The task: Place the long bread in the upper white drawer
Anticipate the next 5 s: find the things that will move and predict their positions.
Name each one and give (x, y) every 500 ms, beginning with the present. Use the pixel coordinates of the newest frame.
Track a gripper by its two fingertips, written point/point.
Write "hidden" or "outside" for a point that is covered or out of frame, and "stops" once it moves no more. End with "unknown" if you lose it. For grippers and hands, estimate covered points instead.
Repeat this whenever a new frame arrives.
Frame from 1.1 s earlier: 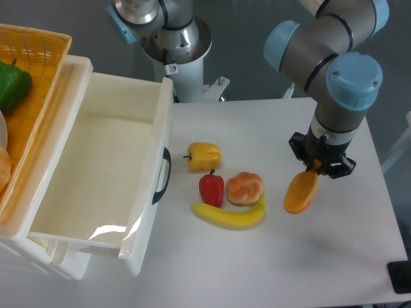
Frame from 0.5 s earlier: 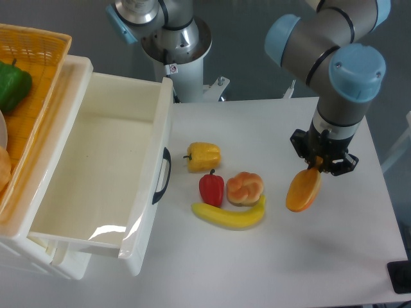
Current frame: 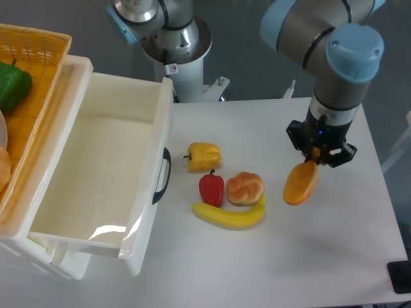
long orange bread: (312, 164) (283, 146) (225, 121) (174, 100) (140, 116) (125, 140) (123, 161) (125, 181) stops
gripper: (314, 164)/(314, 164) (280, 149)/(280, 149) (215, 138)/(215, 138) (169, 105)/(168, 104) (137, 123)/(135, 122) (124, 143)/(122, 143) (132, 156)/(116, 152) (142, 159)/(101, 145) (150, 150)/(106, 137) (227, 143)/(182, 131) (286, 156)/(246, 140)

